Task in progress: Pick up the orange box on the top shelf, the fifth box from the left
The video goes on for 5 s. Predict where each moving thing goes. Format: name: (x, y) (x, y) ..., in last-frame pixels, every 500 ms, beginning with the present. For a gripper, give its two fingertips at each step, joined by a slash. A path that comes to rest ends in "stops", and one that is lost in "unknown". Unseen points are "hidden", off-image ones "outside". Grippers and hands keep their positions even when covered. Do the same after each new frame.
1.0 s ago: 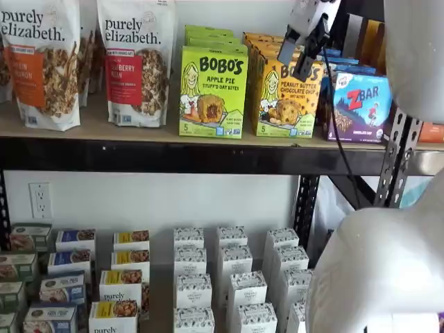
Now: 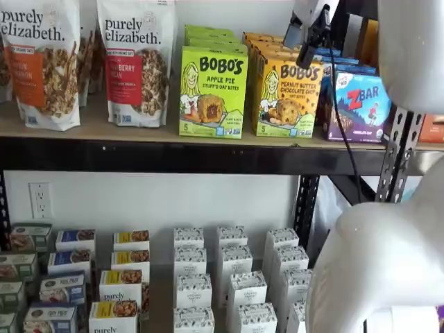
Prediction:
robot gripper: (302, 67)/(289, 47) (300, 70)/(286, 50) (297, 72)/(284, 54) (294, 75)/(281, 57) (292, 80)/(279, 62) (290, 85)/(278, 67) (288, 90)/(276, 72) (286, 90)/(277, 75) (285, 91)/(277, 78) stops

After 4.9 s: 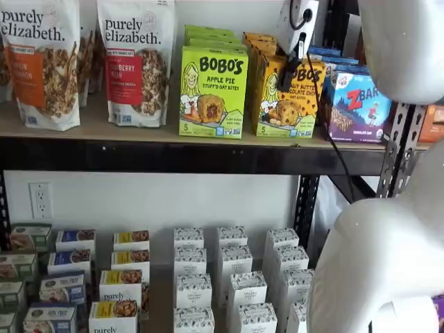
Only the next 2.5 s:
orange Bobo's peanut butter chocolate chip box: (289, 96) (289, 96) (293, 94) (300, 89) (310, 90) (320, 92)
robot gripper: (283, 91)/(278, 81) (283, 90)/(278, 80) (287, 89)/(282, 79) (292, 83)/(287, 73) (303, 83)/(297, 73) (314, 84)/(307, 74)

